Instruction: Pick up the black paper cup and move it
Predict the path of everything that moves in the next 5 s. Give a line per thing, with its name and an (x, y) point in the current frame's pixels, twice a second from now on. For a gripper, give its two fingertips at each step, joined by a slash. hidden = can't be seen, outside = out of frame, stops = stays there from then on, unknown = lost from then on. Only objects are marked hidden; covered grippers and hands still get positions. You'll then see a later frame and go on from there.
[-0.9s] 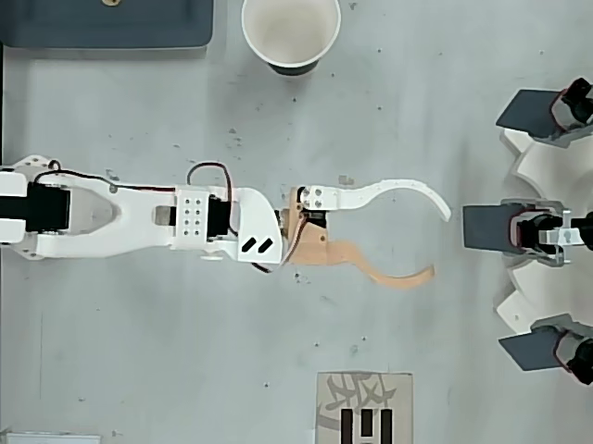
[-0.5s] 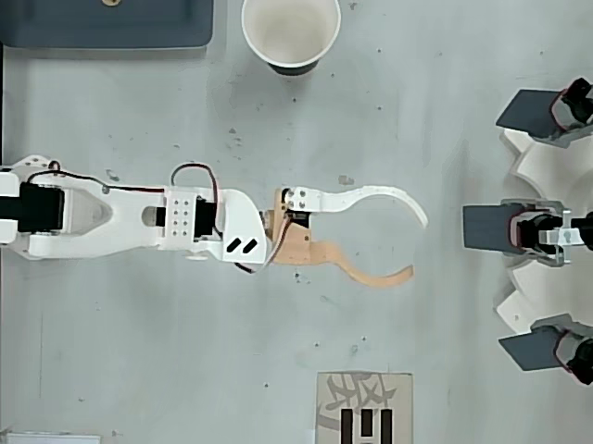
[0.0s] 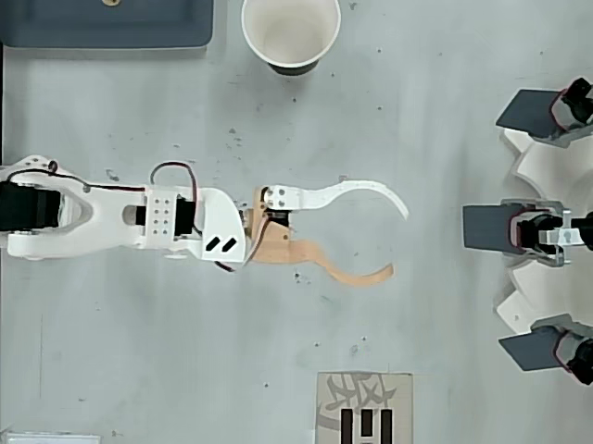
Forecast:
gripper: (369, 236)/(370, 221) (330, 235)/(332, 215) (295, 233)/(296, 194) (269, 212)/(266, 158) (261, 161)/(245, 95) (246, 107)/(217, 43) (273, 83)/(240, 18) (292, 72)/(259, 8) (303, 48)/outside (301, 35)/outside (305, 30)/outside

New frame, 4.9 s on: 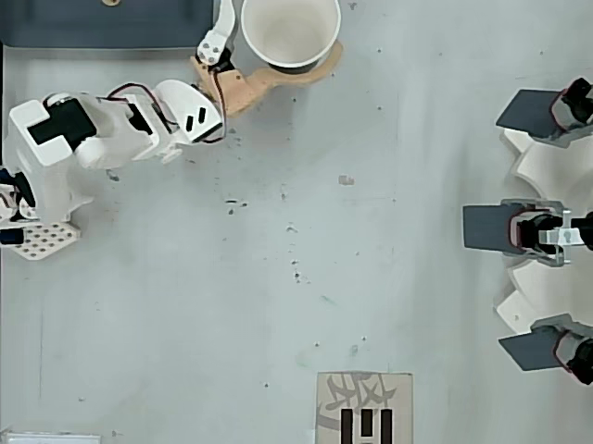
black paper cup with white interior: (291, 27) (292, 27) (296, 29) (280, 38) (263, 52) (248, 83) (250, 119) (264, 159) (287, 193) (327, 211) (366, 230)
gripper: (304, 30)/outside (305, 31)/(289, 7) (306, 30)/(297, 17) (297, 31)/(290, 21) (272, 56)/(266, 45) (259, 89)/(253, 77) (260, 121)/(256, 108) (275, 168)/(272, 155) (285, 205)/(285, 193) (326, 227)/(326, 214) (369, 236)/(370, 223)

